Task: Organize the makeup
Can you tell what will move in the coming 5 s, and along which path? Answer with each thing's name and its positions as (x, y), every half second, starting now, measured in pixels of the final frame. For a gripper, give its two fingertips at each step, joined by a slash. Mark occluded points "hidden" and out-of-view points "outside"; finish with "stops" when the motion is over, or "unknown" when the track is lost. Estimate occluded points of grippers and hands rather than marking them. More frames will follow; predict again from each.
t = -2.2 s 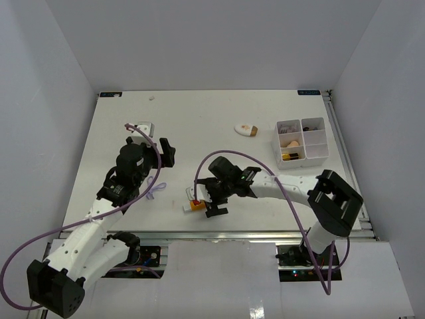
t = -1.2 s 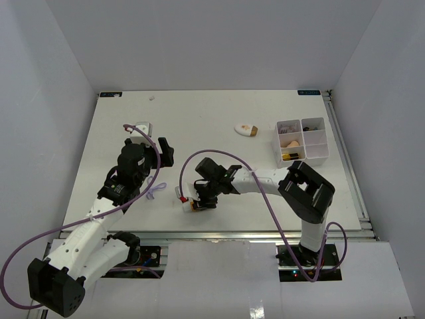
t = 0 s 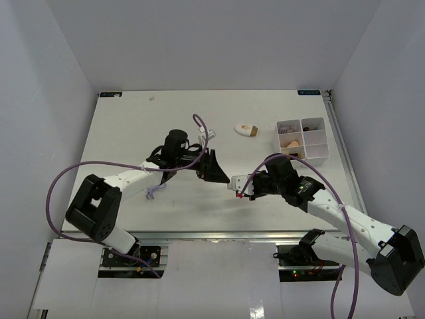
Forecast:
orange tube with white cap: (244, 185) (244, 187) (243, 187) (242, 187) (238, 174) (237, 163) (241, 164) (243, 166) (244, 166) (273, 154) (309, 143)
robot's left gripper: (224, 177)/(229, 181) (230, 186)/(235, 187) (235, 188)/(236, 188) (234, 187)/(236, 187) (226, 176)/(228, 177) (231, 168)/(232, 171) (235, 168)/(236, 171) (236, 171)/(237, 173) (233, 162)/(239, 174) (224, 146)/(234, 161) (210, 163)/(222, 177)
robot's right gripper: (243, 185)/(242, 181) (242, 185)/(242, 182) (241, 187)/(240, 181) (245, 187)/(245, 165) (262, 151)/(278, 139) (254, 162)/(257, 151) (249, 168)/(249, 159) (249, 163)/(249, 160) (249, 162)/(249, 161) (277, 150)/(278, 149) (320, 138)/(321, 138)

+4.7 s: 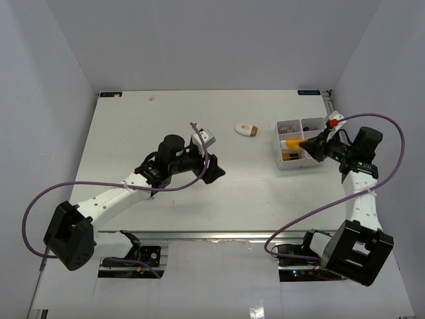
orange tube with white cap: (296, 144) (321, 141) (323, 139) (323, 136) (321, 135) (317, 137) (315, 138) hidden (315, 137) hidden (315, 137)
white oval bottle with gold cap: (246, 130) (246, 130) (246, 130) (246, 130) (246, 130) (246, 130) (246, 130) (246, 130) (246, 131) (245, 136) (243, 144)
robot's left gripper: (213, 157)/(225, 171) (209, 163)/(222, 178) (209, 163)/(222, 177) (209, 163)/(222, 177) (209, 163)/(222, 177) (209, 163)/(222, 177) (204, 159)/(218, 173) (197, 155)/(213, 167) (197, 156)/(213, 168) (199, 156)/(214, 168) (204, 157)/(218, 163)
robot's right gripper: (300, 143)/(300, 142) (325, 139)/(326, 139) (330, 133)/(331, 133) (328, 134)/(329, 134) (322, 131)/(326, 129) (314, 128)/(320, 125) (258, 133)/(271, 118) (244, 134)/(256, 123) (242, 137)/(253, 125) (241, 139)/(249, 130) (238, 152)/(244, 141)

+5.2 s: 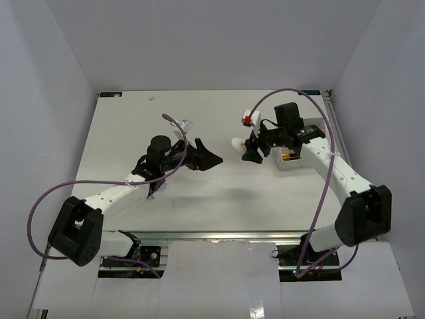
white oval bottle with gold cap: (242, 148) (246, 160) (244, 167) (244, 167) (242, 172) (238, 177) (230, 181) stops
robot's left gripper: (211, 157)/(223, 160) (236, 164)/(243, 166) (244, 164)/(247, 164) (244, 164)/(247, 164) (243, 168)/(246, 169) (235, 175)/(238, 177) (229, 178)/(231, 183) (228, 181)/(229, 187) (227, 181)/(228, 186) (227, 179)/(228, 185) (223, 169)/(229, 188)
robot's right gripper: (242, 158)/(247, 144) (247, 172)/(251, 156) (242, 175)/(246, 158) (243, 174)/(248, 158) (242, 180)/(248, 158) (248, 191)/(250, 168) (241, 200)/(236, 176) (233, 186)/(230, 173) (230, 188)/(229, 180) stops

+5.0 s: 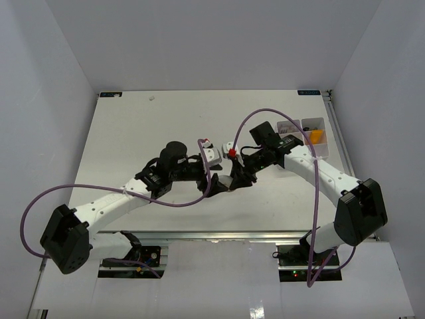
white oval bottle with gold cap: (227, 182) (242, 176) (288, 151) (314, 139) (314, 136) (313, 137) (313, 142) stops
robot's left gripper: (223, 169)/(229, 188) (212, 152)/(223, 174) (205, 153)/(217, 174) (205, 155)/(217, 175) (205, 155)/(217, 175) (205, 155)/(217, 176) (205, 157)/(217, 177) (203, 155)/(216, 174) (178, 158)/(196, 160) (157, 166)/(163, 165) (143, 176)/(153, 173)
robot's right gripper: (229, 188)/(228, 182) (245, 181)/(245, 175) (307, 154)/(311, 149) (316, 141)/(319, 136) (315, 139)/(318, 133) (315, 141)/(317, 136) (315, 143)/(319, 131) (310, 140)/(316, 128) (276, 168)/(280, 155) (274, 172)/(278, 160) (278, 176)/(281, 163)

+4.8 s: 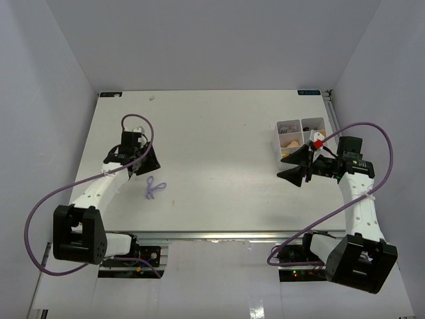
purple eyelash curler: (155, 188) (155, 188) (154, 188) (161, 183) (201, 170) (237, 161) (248, 159) (249, 156) (250, 154) (251, 153) (277, 147)
robot's left gripper: (149, 169)/(159, 166) (142, 177)/(150, 174) (143, 181)/(149, 180) (149, 179)/(149, 179) (199, 163)/(199, 163) (238, 150)/(238, 150) (248, 145)/(248, 145) (249, 144)/(249, 144) (249, 143)/(249, 143) (250, 141)/(251, 142) (243, 144)/(257, 149)
robot's right gripper: (277, 173)/(281, 160) (278, 177)/(282, 164) (279, 179)/(282, 165) (279, 179)/(283, 165) (273, 178)/(274, 165) (265, 175)/(269, 160) (255, 159)/(268, 150) (255, 156)/(263, 153) (256, 157)/(259, 155) (258, 155)/(259, 155) (268, 150)/(269, 150)

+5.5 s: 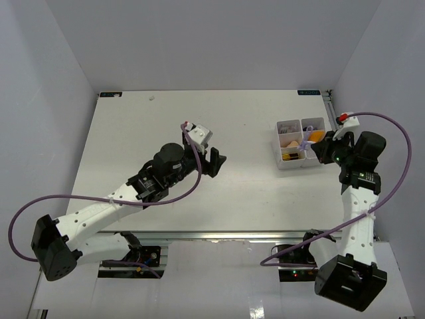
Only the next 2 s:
purple eyelash curler: (307, 140) (319, 147) (319, 148) (318, 152) hidden
robot's left gripper: (209, 145)/(226, 157) (194, 153)/(212, 168) (191, 156)/(209, 171) stops
robot's right gripper: (312, 145)/(313, 145) (324, 151)/(324, 151) (324, 150)/(325, 150) (321, 149)/(328, 149) (317, 147)/(330, 146)

